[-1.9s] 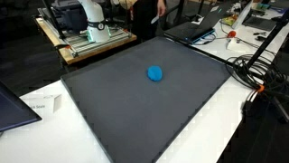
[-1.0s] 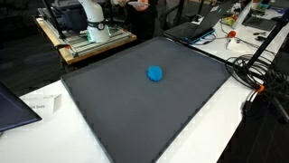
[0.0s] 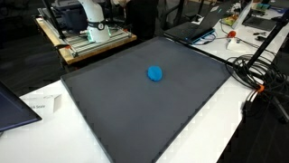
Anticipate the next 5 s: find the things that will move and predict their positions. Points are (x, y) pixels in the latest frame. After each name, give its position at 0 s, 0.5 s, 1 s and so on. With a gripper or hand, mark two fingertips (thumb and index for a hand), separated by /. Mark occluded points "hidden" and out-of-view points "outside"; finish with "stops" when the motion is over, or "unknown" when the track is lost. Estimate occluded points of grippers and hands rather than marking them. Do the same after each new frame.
white dough scraper: hidden hidden hidden hidden (167, 12) (165, 28) (168, 35) (168, 47) (168, 54) (169, 58) (170, 62)
human hand: outside outside (159, 16)/(161, 18) (156, 6)/(155, 9) outside outside outside outside outside outside outside
gripper: outside outside outside outside (165, 4)/(165, 4) (164, 29)/(164, 29) (167, 31)/(168, 30) (168, 43)/(168, 43) (167, 52)/(168, 51) (172, 53)/(172, 53) (171, 59)/(172, 59)

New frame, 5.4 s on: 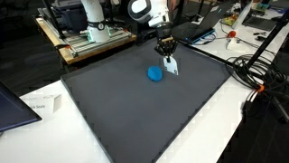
white dough scraper: (171, 65) (170, 63) (170, 59) (172, 59) (174, 59) (172, 62) (166, 66) (160, 61) (158, 59) (159, 60) (153, 66)
gripper: (170, 62)/(171, 62) (170, 60)/(170, 60) (170, 56)/(171, 56) (174, 54)/(175, 54) (175, 55)/(175, 55) (173, 58)/(174, 58) (168, 62)/(168, 62) (161, 58)/(161, 58) (158, 55)/(158, 55) (158, 55)/(159, 55) (152, 61)/(152, 61)

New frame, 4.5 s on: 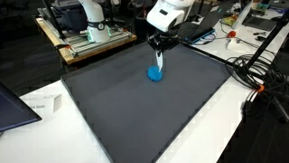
white dough scraper: (159, 60) (153, 66) (146, 66) (144, 65) (143, 64) (141, 64) (140, 66) (139, 66) (146, 60) (152, 50) (158, 41)
gripper: (158, 56)/(159, 56) (151, 62)/(152, 62) (143, 62)/(144, 62) (140, 62)/(141, 61) (138, 63)/(139, 63) (138, 64)/(138, 64) (135, 66)/(136, 65) (134, 66)/(135, 66) (141, 58)/(142, 58) (150, 46)/(151, 46) (155, 37)/(156, 37)

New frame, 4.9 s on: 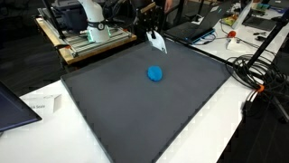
white dough scraper: (157, 42) (163, 35) (169, 29) (169, 35) (168, 36) (166, 43) (161, 55) (157, 61) (156, 65) (155, 68) (155, 69)
human hand: (165, 10)/(165, 13) (168, 9)/(168, 12) (171, 8)/(171, 10) (170, 7)/(171, 10) outside outside outside (169, 5)/(169, 8) (169, 6)/(169, 9) stops
gripper: (154, 39)/(155, 38) (165, 26)/(165, 25) (170, 27)/(170, 27) (170, 32)/(170, 32) (169, 32)/(169, 32) (168, 40)/(167, 40) (161, 54)/(161, 54) (157, 59)/(157, 59) (157, 63)/(156, 62) (156, 66)/(156, 65) (155, 67)/(155, 66)

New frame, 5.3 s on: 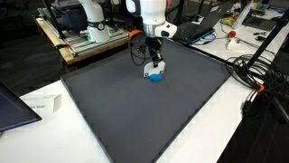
white dough scraper: (154, 69) (154, 70) (153, 71) (153, 72) (152, 72) (142, 75) (139, 76) (139, 75) (145, 68) (150, 58) (156, 57)
gripper: (155, 67)/(155, 67) (155, 68)/(154, 67) (154, 69)/(154, 68) (153, 70)/(153, 69) (152, 71)/(152, 71) (143, 74)/(143, 74) (132, 79)/(132, 78) (137, 76)/(137, 75) (144, 65)/(144, 64) (148, 56)/(148, 55) (154, 55)/(154, 54)

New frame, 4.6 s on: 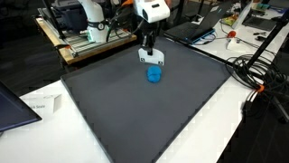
white dough scraper: (151, 57) (157, 57) (158, 61) (158, 65) (160, 67) (160, 68) (164, 66) (169, 57) (172, 54) stops
gripper: (150, 55)/(150, 55) (155, 55)/(155, 55) (154, 59)/(154, 58) (154, 61)/(154, 61) (155, 64)/(156, 63) (156, 65)/(157, 65) (158, 64)/(158, 64) (165, 53)/(166, 53) (171, 50)/(172, 49) (173, 51)/(173, 50) (170, 53)/(170, 53)

